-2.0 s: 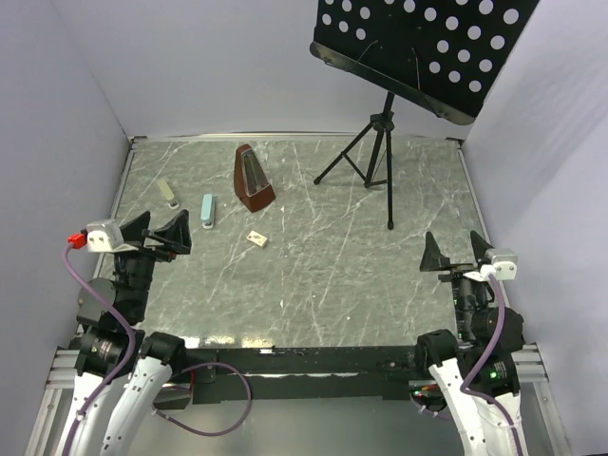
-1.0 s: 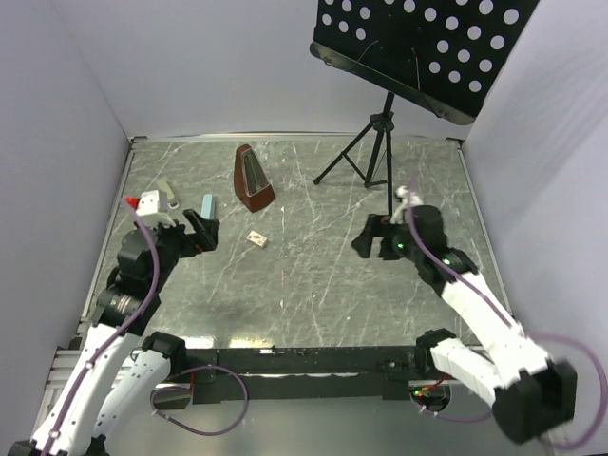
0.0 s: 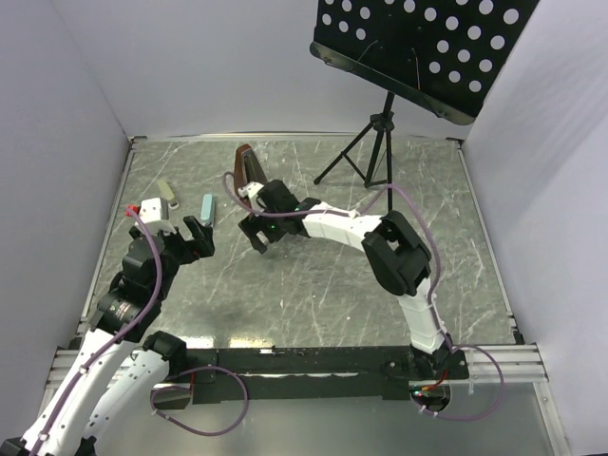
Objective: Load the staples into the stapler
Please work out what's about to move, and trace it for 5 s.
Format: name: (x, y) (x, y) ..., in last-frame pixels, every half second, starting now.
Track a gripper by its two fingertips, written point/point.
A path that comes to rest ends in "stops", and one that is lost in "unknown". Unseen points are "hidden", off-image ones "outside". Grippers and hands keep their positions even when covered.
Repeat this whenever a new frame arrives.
small cream staple box sleeve: (257, 238) hidden hidden hidden hidden hidden hidden hidden (297, 263) stops
robot's left gripper: (175, 233)/(210, 228) (175, 233)/(210, 227) (175, 233)/(210, 228) (176, 233)/(210, 228) (177, 233)/(211, 228) (178, 233)/(212, 228) (178, 233)/(212, 228) (179, 233)/(214, 228) (193, 237)/(225, 232) (231, 267)/(258, 255) (253, 269)/(278, 259)
robot's right gripper: (254, 247)/(273, 228) (253, 252)/(266, 236) (257, 249)/(264, 239) (268, 255)/(273, 246) (287, 271)/(291, 262) (298, 278)/(304, 267) (300, 278)/(308, 263) (307, 271)/(317, 257) (313, 270)/(324, 256) (311, 263)/(330, 252) (305, 259)/(316, 259)

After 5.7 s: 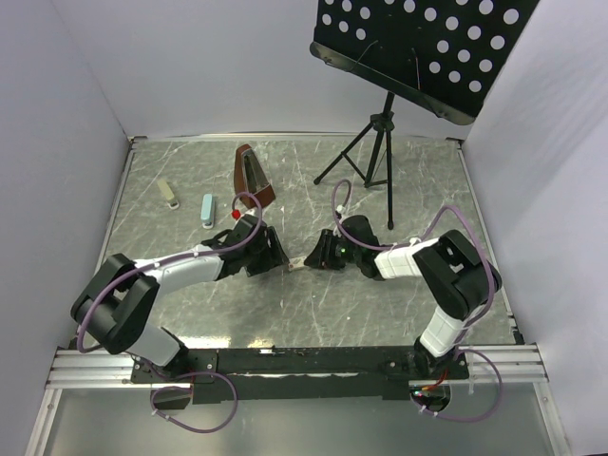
robot's left gripper: (269, 268)/(288, 261) (271, 269)/(287, 263) (275, 270)/(289, 265) (280, 266)/(288, 263) (281, 265)/(285, 264) stops
robot's right gripper: (305, 261)/(311, 262) (303, 260)/(308, 261) (305, 260)/(305, 260) (305, 260)/(305, 260) (305, 259)/(305, 259) (304, 258)/(304, 258) (304, 258)/(304, 258) (304, 259)/(304, 259) (301, 258)/(302, 258) (300, 256)/(300, 256) (307, 257)/(307, 257)

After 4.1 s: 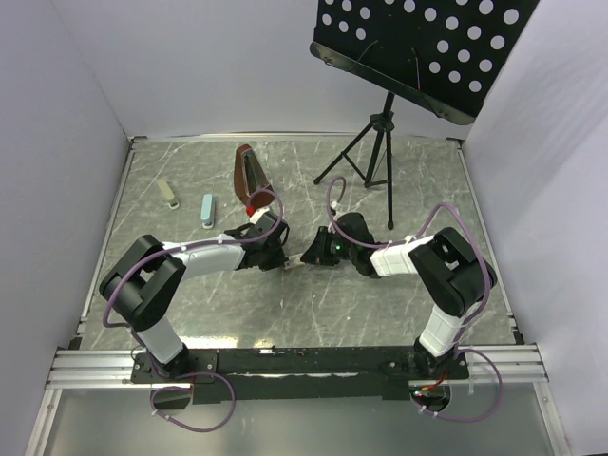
small cream staple box sleeve: (295, 260) (295, 259) (300, 258) (308, 257) (323, 253) (334, 251) stops
grey inner staple tray: hidden hidden (294, 260) (294, 260) (300, 259) stops
robot's left gripper: (283, 263)/(283, 263) (282, 264)/(282, 264) (284, 260)/(284, 260) (284, 261)/(284, 261) (286, 259)/(286, 259) (297, 256)/(298, 256) (286, 258)/(293, 257) (240, 233)/(267, 220) (190, 215)/(216, 196) (195, 221)/(216, 211) (204, 221)/(212, 218)
robot's right gripper: (301, 258)/(303, 258) (300, 256)/(300, 256) (309, 256)/(309, 256) (316, 255)/(316, 255) (330, 252)/(330, 252) (344, 249)/(346, 250) (346, 248)/(356, 252) (356, 230)/(382, 236) (366, 199)/(396, 200) (368, 207)/(399, 207) (366, 209)/(397, 208)

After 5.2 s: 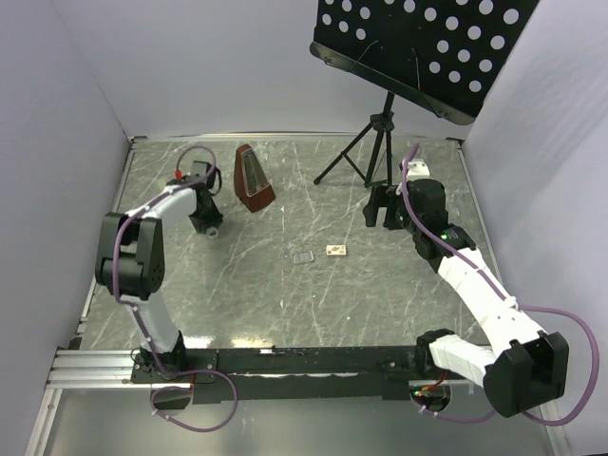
light blue stapler: (210, 220) (240, 254) (252, 253) (252, 255) (252, 254) (252, 254) (252, 254) (256, 248) (268, 227) (273, 237) (278, 246)
robot's left gripper: (208, 231)/(215, 227) (237, 263)/(245, 260) (247, 263)/(264, 256) (270, 255)/(287, 248) (247, 234)/(275, 231) (247, 238)/(266, 242) (249, 238)/(262, 241) (254, 239)/(262, 241) (268, 207)/(275, 211) (272, 223)/(277, 231) (280, 237)/(282, 247)
robot's right gripper: (365, 210)/(395, 208) (352, 215)/(381, 210) (351, 216)/(379, 211) (351, 220)/(379, 215) (349, 221)/(378, 214) (349, 223)/(377, 215) (348, 222)/(377, 214) (346, 226)/(374, 216) (323, 238)/(342, 220) (289, 243)/(304, 221) (290, 260)/(294, 231)

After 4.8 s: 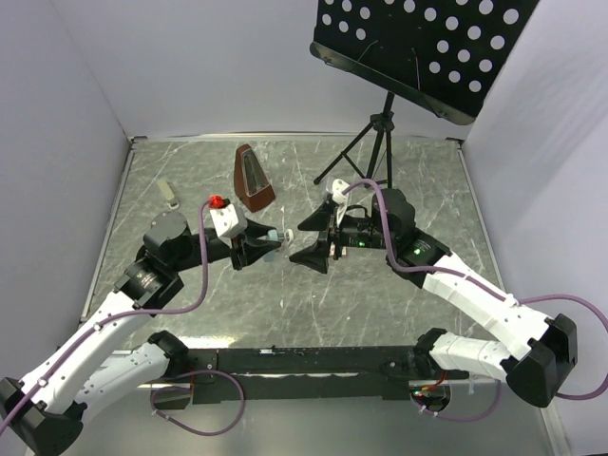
light blue stapler: (276, 244) (280, 248) (283, 252) (283, 254) (297, 239) (302, 239) (303, 238) (302, 241) (302, 245) stops
robot's left gripper: (276, 232)/(280, 242) (281, 240)/(284, 250) (283, 242)/(285, 252) (283, 243)/(285, 253) (272, 226)/(276, 235) (263, 232)/(265, 237) (253, 217)/(261, 224) (258, 202)/(277, 215) (290, 237)/(295, 256) (303, 244)/(304, 253) (306, 250)/(306, 250)
robot's right gripper: (290, 257)/(297, 227) (289, 259)/(291, 235) (289, 258)/(290, 242) (289, 255)/(290, 244) (323, 231)/(325, 220) (341, 231)/(344, 220) (340, 228)/(343, 218) (329, 228)/(332, 219) (326, 233)/(329, 224) stops

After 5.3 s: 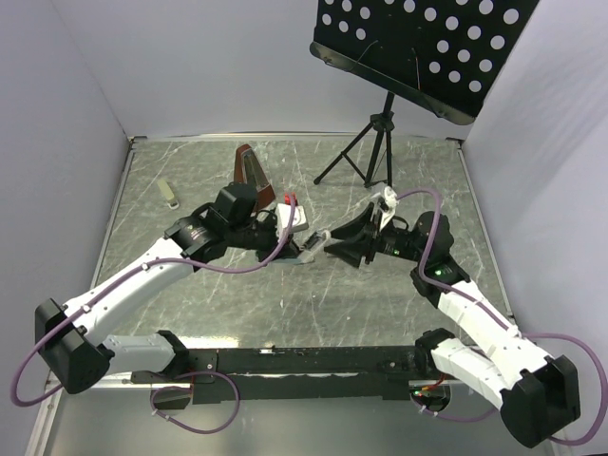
light blue stapler: (298, 250) (277, 263) (272, 283) (276, 289) (276, 289) (276, 289) (276, 289) (276, 284) (273, 274) (267, 269) (266, 272)
robot's left gripper: (297, 251)/(297, 252) (276, 266)/(276, 266) (272, 285)/(272, 285) (274, 284)/(275, 300) (279, 249)/(288, 279) (203, 203)/(238, 213) (165, 205)/(201, 199) (163, 205)/(199, 197) (156, 205)/(192, 196) stops
robot's right gripper: (324, 247)/(329, 233) (345, 240)/(366, 225) (353, 236)/(377, 225) (353, 237)/(377, 227) (346, 243)/(369, 230) (304, 272)/(320, 249) (280, 294)/(286, 273) (287, 295)/(289, 287) (272, 270)/(275, 267) (265, 270)/(268, 268) (263, 276)/(269, 271)

